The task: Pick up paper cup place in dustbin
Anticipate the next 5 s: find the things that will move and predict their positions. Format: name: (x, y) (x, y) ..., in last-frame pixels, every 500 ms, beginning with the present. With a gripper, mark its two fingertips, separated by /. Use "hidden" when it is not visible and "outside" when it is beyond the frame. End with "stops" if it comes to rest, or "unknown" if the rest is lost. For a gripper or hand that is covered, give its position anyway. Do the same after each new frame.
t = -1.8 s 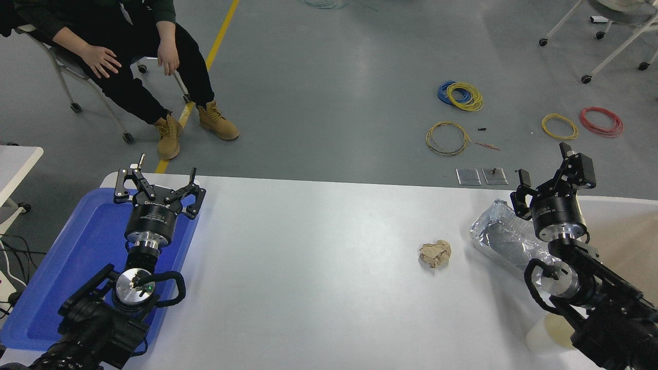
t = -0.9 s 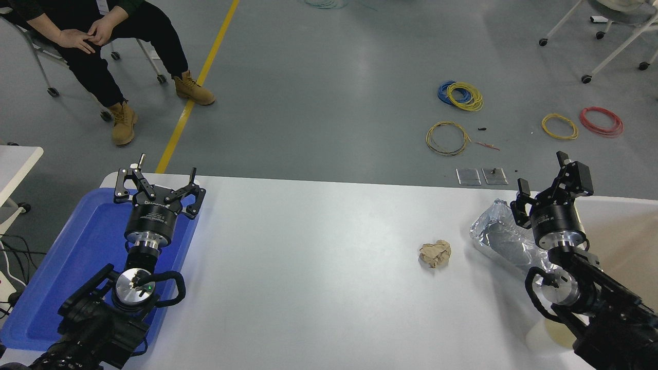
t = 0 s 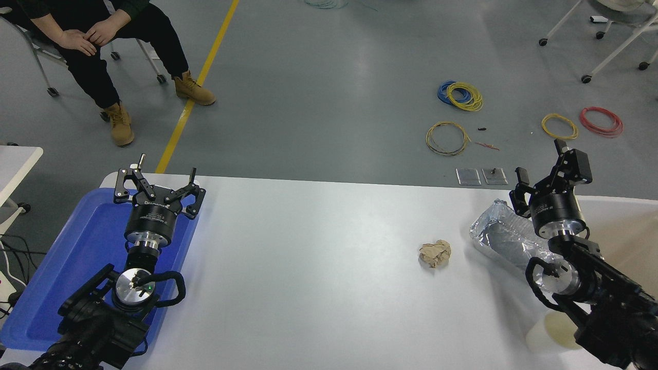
right gripper: (519, 169)/(558, 141) (533, 156)/(572, 127) (541, 150)/(553, 116) (542, 141)/(538, 113) (541, 167)/(548, 158) (578, 228)/(584, 217) (612, 273)/(618, 260) (609, 300)/(616, 288) (591, 319)/(598, 309) (576, 327)/(583, 320) (564, 326)/(570, 321)

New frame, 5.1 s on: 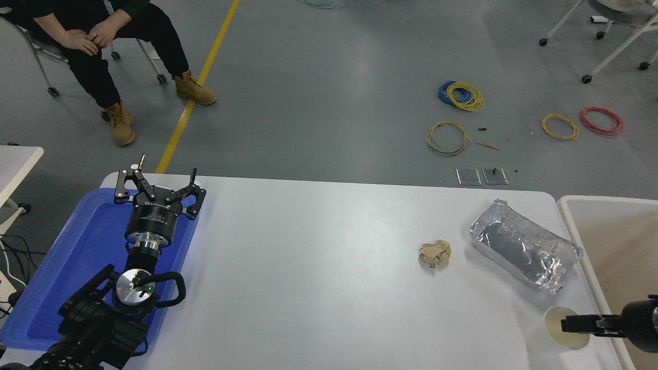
white paper cup: (558, 331) (559, 330) (561, 317) (567, 254) (578, 188) (595, 153) (642, 148) hidden hidden hidden (655, 263)
right gripper: (561, 326)/(568, 322) (566, 329)/(574, 328) (567, 318)/(577, 317) (575, 254)/(585, 252) (590, 187)/(600, 183) (609, 153)/(619, 148) outside outside outside outside outside

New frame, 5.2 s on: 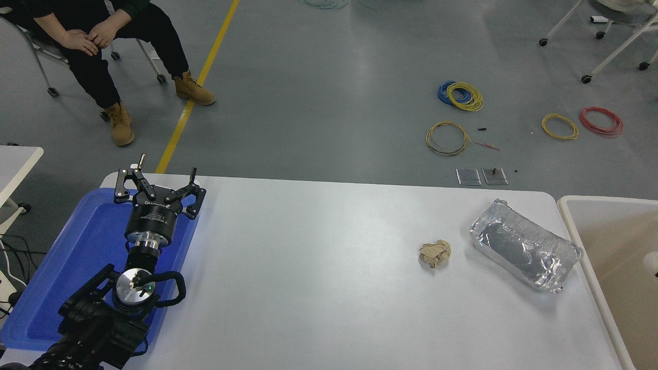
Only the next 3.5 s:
right gripper: outside outside (649, 232)/(655, 226) (626, 163)/(632, 156) (588, 136)/(593, 125) (546, 159)/(550, 145) (512, 197)/(515, 181) (500, 211)/(501, 193)

